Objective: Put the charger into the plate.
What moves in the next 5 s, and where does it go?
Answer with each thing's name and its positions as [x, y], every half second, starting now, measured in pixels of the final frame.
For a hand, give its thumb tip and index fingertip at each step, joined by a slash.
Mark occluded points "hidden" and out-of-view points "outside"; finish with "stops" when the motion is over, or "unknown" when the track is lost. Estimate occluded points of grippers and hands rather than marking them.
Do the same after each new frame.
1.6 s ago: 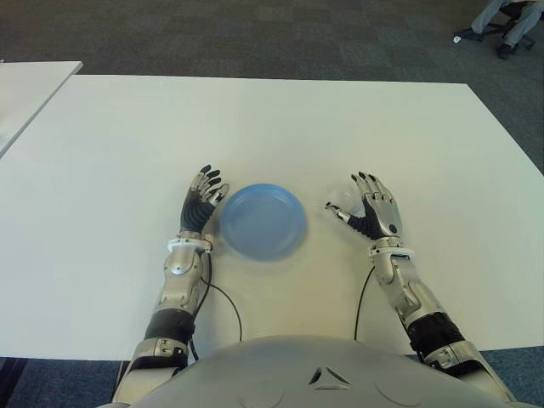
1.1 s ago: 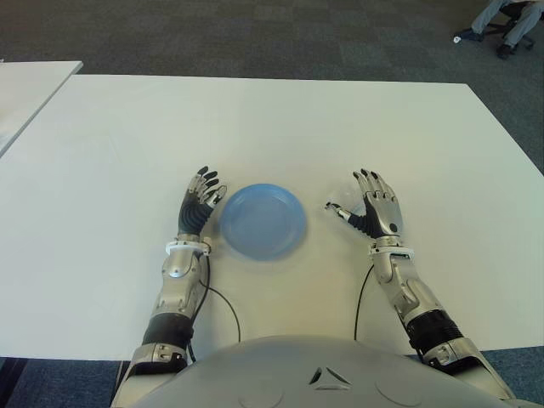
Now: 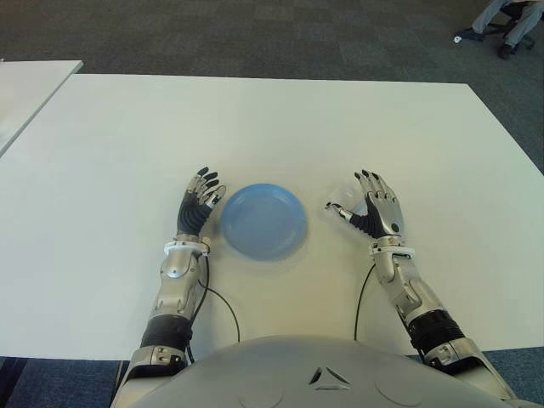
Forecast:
right robot hand: [332, 205]/[355, 173] [333, 207]/[354, 177] [333, 209]/[353, 181] [333, 212]/[352, 185] [334, 212]/[352, 185] [335, 210]/[355, 183] [334, 208]/[360, 184] [335, 208]/[360, 189] [334, 207]/[360, 188] [334, 205]/[360, 188] [331, 200]/[357, 182]

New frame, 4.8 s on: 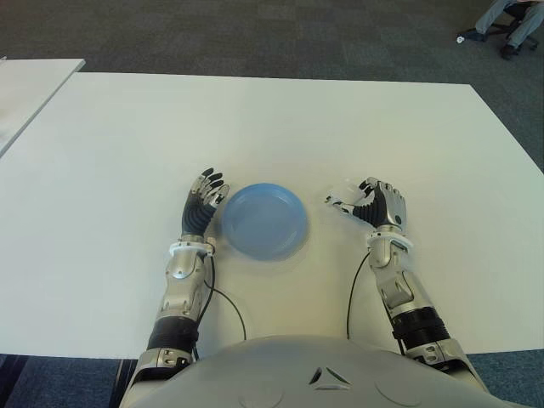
white charger: [348, 196] [342, 185] [336, 174] [315, 176] [297, 186] [287, 197] [279, 208] [272, 217] [268, 222] stops
right robot hand: [333, 204]/[360, 187] [327, 195]/[354, 175] [321, 186]/[349, 163] [303, 190]/[328, 163] [287, 199]/[311, 173] [278, 209]/[300, 185] [272, 220]/[289, 193] [266, 228]/[280, 194] [260, 229]/[275, 187] stops

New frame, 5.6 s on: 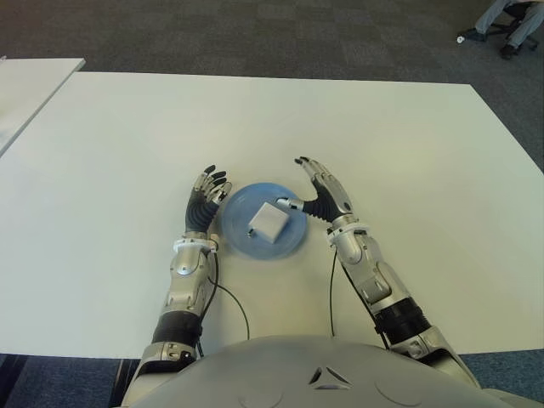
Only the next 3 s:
right robot hand: [277, 201]/[295, 161] [290, 179]/[313, 147] [297, 180]/[320, 151] [300, 178]/[321, 152] [301, 181]/[320, 156] [300, 179]/[317, 157] [300, 179]/[315, 158]

